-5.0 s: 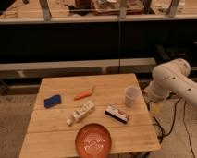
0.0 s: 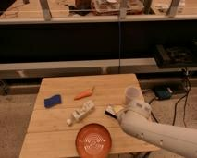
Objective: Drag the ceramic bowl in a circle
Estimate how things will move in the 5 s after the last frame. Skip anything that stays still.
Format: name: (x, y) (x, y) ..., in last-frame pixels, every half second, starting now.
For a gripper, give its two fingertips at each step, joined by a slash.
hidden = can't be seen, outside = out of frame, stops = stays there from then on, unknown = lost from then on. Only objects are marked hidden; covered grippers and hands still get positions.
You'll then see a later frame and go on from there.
robot's right gripper: (126, 129)/(113, 108) (124, 131)/(111, 110) (122, 132)/(109, 112) (120, 133)/(108, 113) (119, 133)/(107, 114) (117, 132)/(105, 113) (118, 127)/(102, 112) (120, 123)/(101, 120) (120, 122)/(101, 125) (119, 124)/(99, 128) (118, 126)/(99, 130)

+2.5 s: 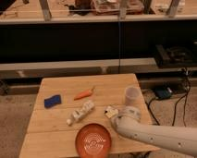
robot's right gripper: (117, 132)/(105, 113) (118, 127)/(102, 112) (120, 123)/(101, 120) (120, 122)/(101, 125) (119, 124)/(99, 128) (118, 126)/(99, 130) (117, 127)/(99, 131) stops

